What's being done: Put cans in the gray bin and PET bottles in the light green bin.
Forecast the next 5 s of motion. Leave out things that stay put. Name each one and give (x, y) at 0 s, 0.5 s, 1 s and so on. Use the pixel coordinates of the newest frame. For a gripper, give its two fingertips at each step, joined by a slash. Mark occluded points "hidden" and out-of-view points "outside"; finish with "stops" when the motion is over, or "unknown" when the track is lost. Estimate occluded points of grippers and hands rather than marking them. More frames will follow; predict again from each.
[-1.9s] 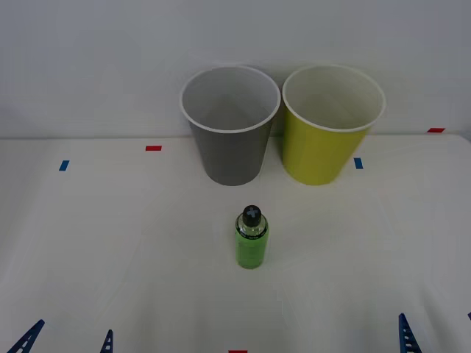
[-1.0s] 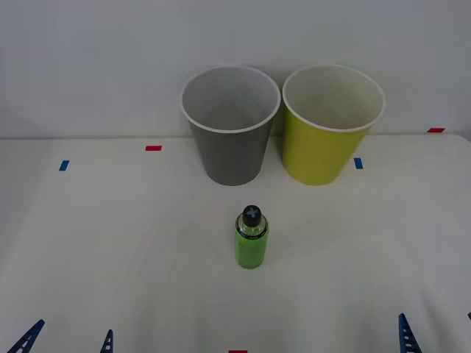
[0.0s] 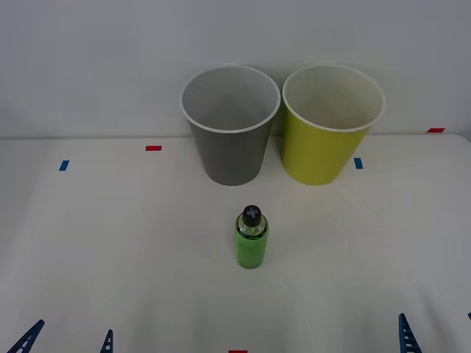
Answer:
robot's left gripper: (107, 334)/(44, 324) (107, 334)/(44, 324) (107, 334)/(44, 324) (107, 334)/(44, 324) (122, 325)/(64, 308) (162, 311)/(113, 284) (191, 288)/(148, 257) (218, 276)/(178, 242) (239, 267)/(201, 231) (264, 266)/(226, 228) (277, 253)/(240, 216)

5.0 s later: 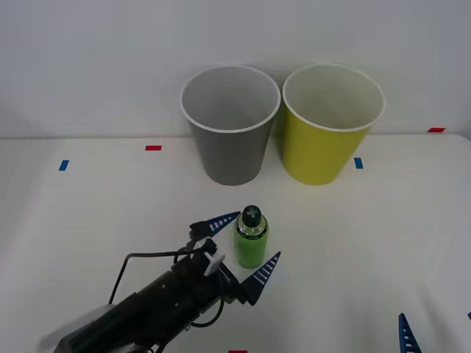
green PET bottle with black cap: (252, 238) (252, 237) (249, 235) (251, 235) (224, 204) (194, 171) (165, 138) (173, 67) (239, 29) (328, 9) (368, 16)
robot's left gripper: (277, 253)/(240, 216) (283, 241)/(247, 205) (272, 230)/(255, 213) (266, 227)/(259, 220) (259, 213)/(252, 205) (217, 191)/(211, 182) (187, 131)/(180, 121) (196, 60)/(186, 50) (269, 2)/outside outside outside

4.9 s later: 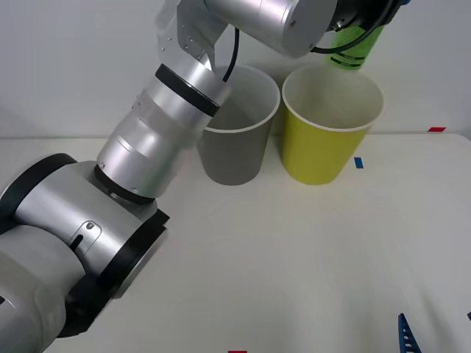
green PET bottle with black cap: (368, 15) (369, 21) (371, 28) (365, 46) (324, 120) (323, 129) (323, 138) (322, 146) stops
robot's left gripper: outside outside (396, 1)/outside (406, 6)/outside (439, 15)/outside (363, 24)/outside (223, 59)/(168, 35) (156, 126)/(98, 107) (139, 161)/(78, 144) (128, 191)/(65, 179) (129, 284)/(69, 269)

